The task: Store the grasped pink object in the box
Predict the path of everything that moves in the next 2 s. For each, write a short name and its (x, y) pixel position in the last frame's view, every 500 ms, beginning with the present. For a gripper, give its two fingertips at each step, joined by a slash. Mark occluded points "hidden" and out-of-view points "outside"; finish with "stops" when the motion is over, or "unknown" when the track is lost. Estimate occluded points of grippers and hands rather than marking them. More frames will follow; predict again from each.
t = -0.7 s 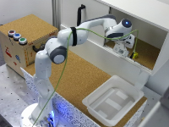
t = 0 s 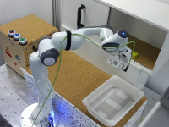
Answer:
gripper: (118, 60)/(115, 58) (118, 72)/(114, 70) (117, 81)/(113, 78) (117, 92)/(114, 89) (121, 93)/(114, 88)

